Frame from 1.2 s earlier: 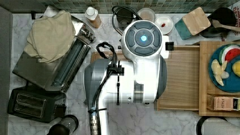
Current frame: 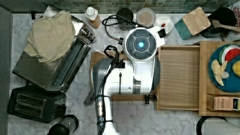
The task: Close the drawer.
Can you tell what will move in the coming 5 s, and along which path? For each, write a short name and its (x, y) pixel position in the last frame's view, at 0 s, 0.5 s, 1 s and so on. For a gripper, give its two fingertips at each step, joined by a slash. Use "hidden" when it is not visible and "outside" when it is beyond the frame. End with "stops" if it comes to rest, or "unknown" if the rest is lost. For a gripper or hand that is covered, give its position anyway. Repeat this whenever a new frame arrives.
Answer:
wooden drawer with black handle: (178, 78) (178, 78) (178, 78) (180, 78) (183, 78) (188, 78) (204, 79) (212, 79) stops
gripper: (135, 48)/(132, 47) (135, 58)/(132, 57) (138, 65)/(135, 65) (143, 69)/(140, 68) (148, 70)/(145, 70) (154, 70)/(152, 70) (177, 71)/(173, 70) (187, 71)/(183, 70) stops

